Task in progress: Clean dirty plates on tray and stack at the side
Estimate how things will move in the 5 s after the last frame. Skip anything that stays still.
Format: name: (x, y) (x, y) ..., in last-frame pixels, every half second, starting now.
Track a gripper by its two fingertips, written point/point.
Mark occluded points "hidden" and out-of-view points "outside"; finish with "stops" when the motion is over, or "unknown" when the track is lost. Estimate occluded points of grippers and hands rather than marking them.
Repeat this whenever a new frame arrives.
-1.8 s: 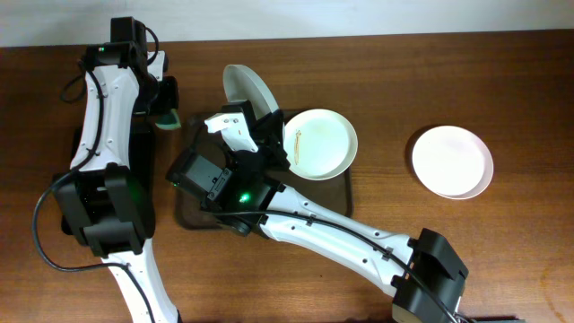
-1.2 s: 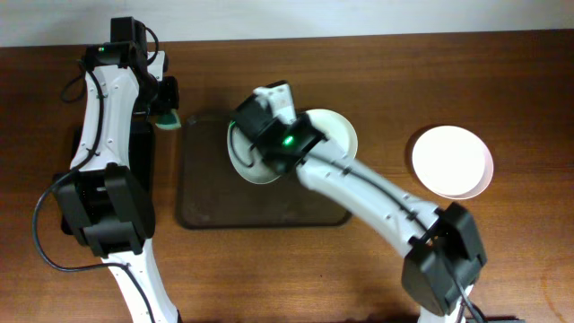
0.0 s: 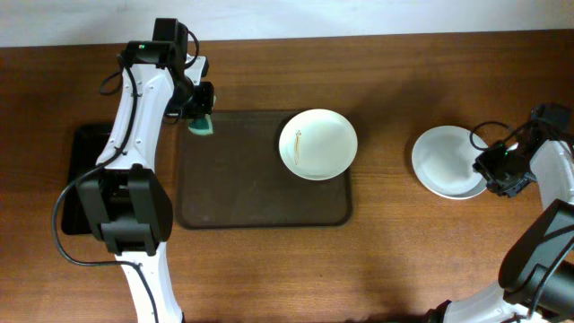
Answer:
green sponge: (201, 120) (201, 119) (202, 117) (209, 133) (217, 154) (229, 163) (241, 162) (223, 161) (233, 168) (217, 167) (207, 153)
cream white plate: (318, 144) (318, 142) (317, 141) (293, 150) (263, 160) (246, 163) (248, 164) (244, 170) (244, 167) (240, 165) (225, 151)
robot's left gripper: (203, 114)/(203, 114) (204, 110)/(204, 110) (204, 110)/(204, 110) (216, 110)/(216, 110) (227, 143)/(227, 143) (231, 153)/(231, 153) (254, 161)/(254, 161) (216, 173)/(216, 173) (239, 159)/(239, 159) (229, 179)/(229, 179) (194, 145)/(194, 145)
robot's right gripper: (475, 168)/(486, 180) (353, 130)/(366, 133) (353, 145)/(353, 145) (297, 161)/(298, 161) (282, 165)/(282, 165) (283, 165)/(283, 165) (283, 165)/(283, 165) (279, 167)/(279, 167) (281, 167)/(281, 167) (278, 168)/(278, 168) (276, 159)/(279, 160)

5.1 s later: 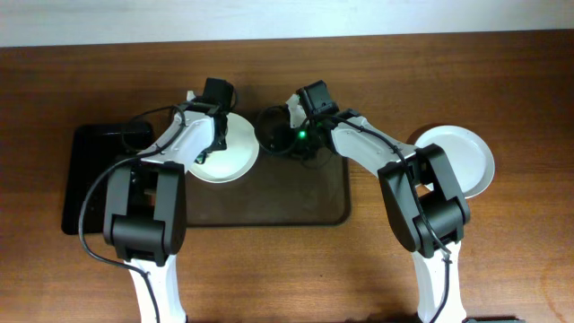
green sponge: (205, 149) (210, 149) (240, 144) (225, 148) (223, 151) (229, 151) (212, 137) (206, 122) (209, 117) (210, 115) (211, 113)
cream white plate: (222, 148) (231, 147) (243, 148) (241, 150) (240, 151) (239, 149) (246, 151) (277, 137) (300, 112) (298, 125) (395, 146)
robot's left gripper: (197, 147)/(197, 147) (211, 149)/(211, 149) (247, 142)/(247, 142) (220, 136)/(220, 136) (222, 131)/(222, 131) (234, 158)/(234, 158) (192, 108)/(192, 108) (202, 112)/(202, 112) (212, 112)/(212, 112) stops
robot's right gripper: (259, 148)/(274, 151) (263, 151)/(269, 152) (281, 153)/(281, 153) (280, 153)/(280, 153) (278, 156)/(278, 156) (278, 155)/(278, 155) (278, 155)/(278, 155) (341, 120)/(341, 119) (328, 120)/(329, 120) (331, 129)/(332, 129) (477, 136)/(477, 136)

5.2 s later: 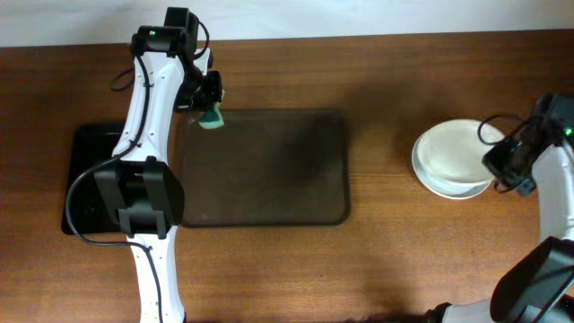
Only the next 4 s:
green sponge: (211, 112) (209, 119) (123, 160) (139, 179) stops
cream white plate: (461, 153) (451, 160) stops
robot's left gripper: (213, 107)/(213, 107) (209, 116)/(209, 116) (129, 169)/(129, 169) (64, 117)/(111, 95) (48, 110)/(98, 86) (48, 111)/(98, 87) (48, 111)/(98, 86) (34, 107)/(87, 80) (116, 203)/(167, 193)
robot's right gripper: (500, 174)/(500, 174) (466, 150)/(490, 172) (405, 130)/(440, 144) (401, 126)/(436, 139) (489, 194)/(560, 206) (416, 187)/(468, 181) (401, 197)/(448, 191) stops

